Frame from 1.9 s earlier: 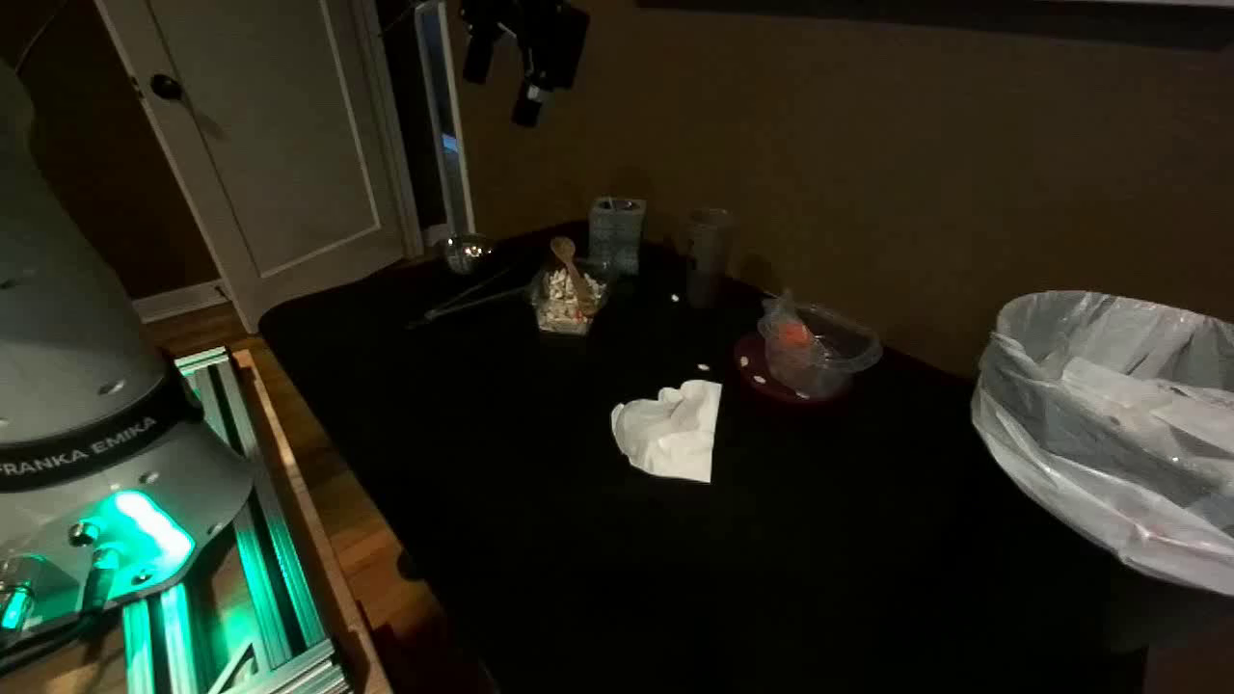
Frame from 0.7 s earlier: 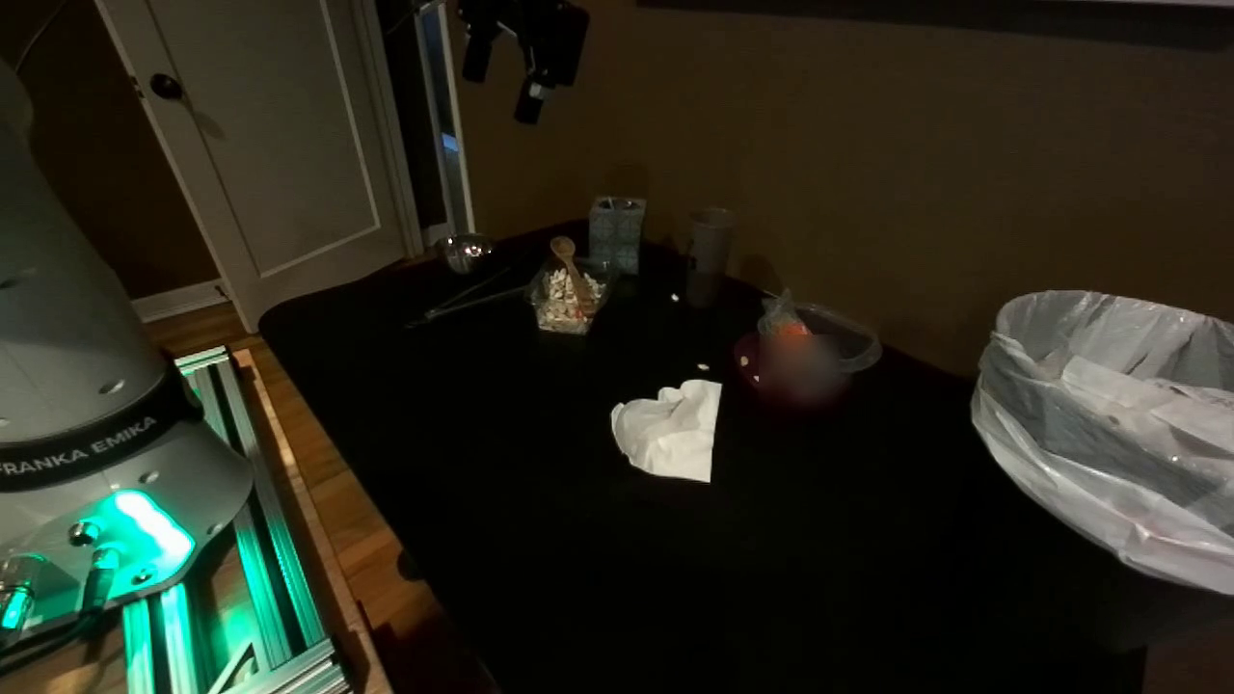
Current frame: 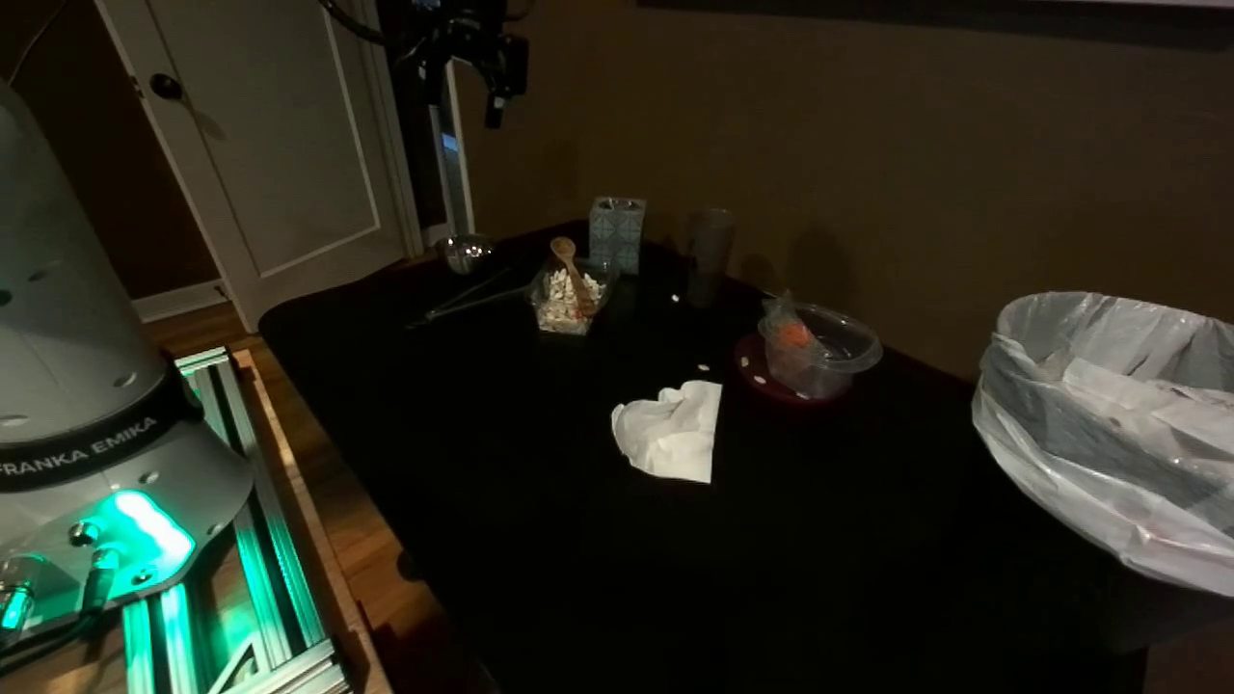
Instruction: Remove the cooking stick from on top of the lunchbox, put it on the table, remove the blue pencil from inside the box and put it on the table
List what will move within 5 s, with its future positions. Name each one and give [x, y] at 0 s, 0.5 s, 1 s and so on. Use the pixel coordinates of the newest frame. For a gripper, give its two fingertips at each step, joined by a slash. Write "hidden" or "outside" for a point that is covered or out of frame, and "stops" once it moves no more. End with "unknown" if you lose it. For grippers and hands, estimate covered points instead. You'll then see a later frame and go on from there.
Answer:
wooden cooking spoon: [575, 276] [575, 276] [575, 276] [575, 276] [575, 276] [575, 276] [575, 276] [577, 278] [581, 263] [588, 222] [594, 215]
gripper: [493, 127]/[436, 105] [505, 132]/[449, 112] [571, 179]/[515, 172] [573, 225]/[520, 215] [580, 247]/[529, 241] [583, 274]/[545, 273] [593, 268]/[556, 269] [582, 283]/[570, 284] [582, 261]/[578, 262] [587, 211]/[583, 212] [593, 215]/[589, 216]

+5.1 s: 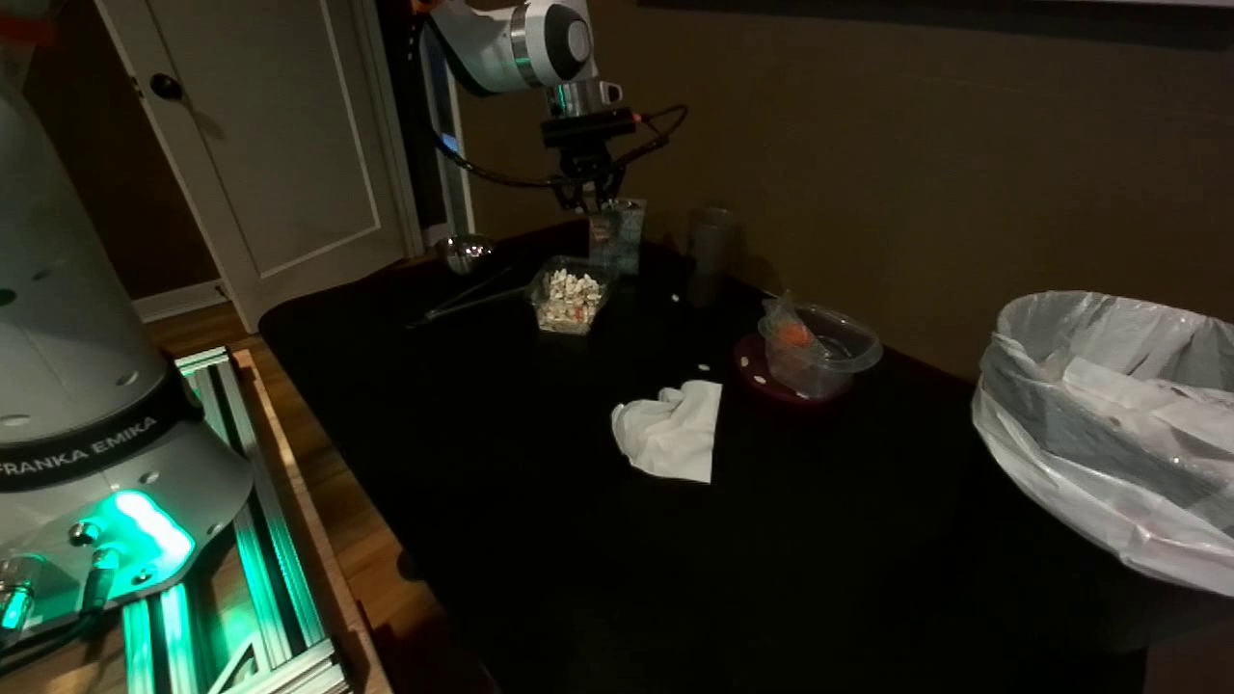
wooden cooking spoon: [596, 218] [603, 232] [622, 267] [612, 331] [608, 349] stops
gripper: [600, 221]/[596, 222] [612, 236]/[608, 237] [634, 270]/[630, 270] [628, 342]/[624, 341] [628, 353]/[619, 349] [654, 302]/[620, 290] [633, 188]/[586, 188] [628, 147]/[583, 156] [628, 161]/[585, 168] [626, 166]/[584, 172] [630, 180]/[596, 185]

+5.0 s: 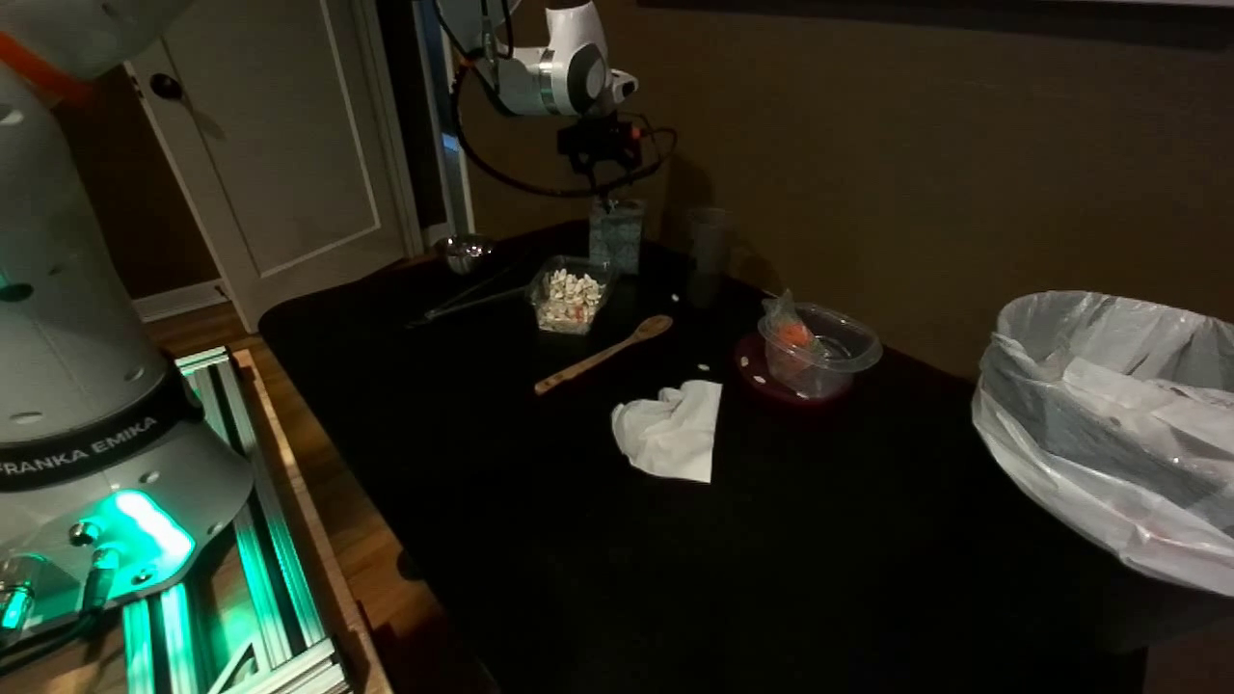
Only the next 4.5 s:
blue pencil: hidden hidden hidden hidden [632, 177] [605, 162] [606, 224] [612, 268] [596, 305] [609, 335]
gripper: [630, 180]/[596, 185] [624, 194]/[606, 196] [622, 195]/[619, 195] [630, 170]/[627, 170] [637, 114]/[634, 114] [613, 111]/[610, 111] [618, 184]/[615, 183] [627, 219]/[624, 219] [610, 263]/[607, 262] [652, 293]/[650, 292]

